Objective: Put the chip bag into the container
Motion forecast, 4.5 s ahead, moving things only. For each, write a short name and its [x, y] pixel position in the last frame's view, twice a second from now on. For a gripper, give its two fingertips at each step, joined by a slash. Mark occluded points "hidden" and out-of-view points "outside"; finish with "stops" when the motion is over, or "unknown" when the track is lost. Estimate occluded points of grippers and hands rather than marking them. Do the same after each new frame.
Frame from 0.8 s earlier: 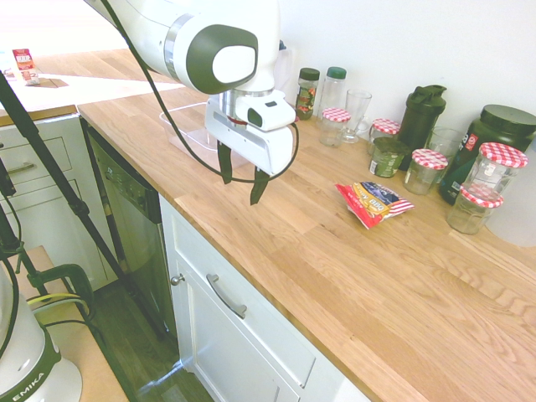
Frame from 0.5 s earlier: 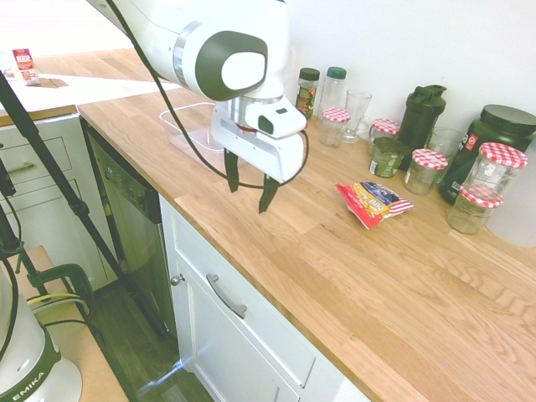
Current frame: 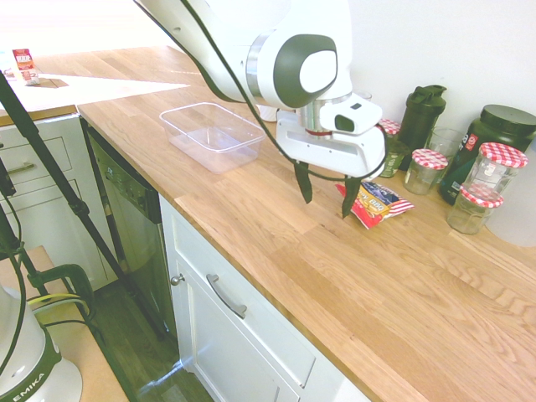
red and yellow chip bag: [373, 203] [373, 204] [373, 204] [373, 203] [355, 191] [336, 178] [297, 143] [241, 90] [227, 97] [217, 109]
gripper: [342, 214]/[308, 200] [355, 187]/[323, 183] [362, 200]/[329, 198] [356, 199]/[334, 198] [345, 201]/[339, 201] [340, 172]/[340, 172] [296, 112]/[296, 112] [236, 45]/[236, 45] [221, 75]/[221, 75] [219, 74]/[219, 74]

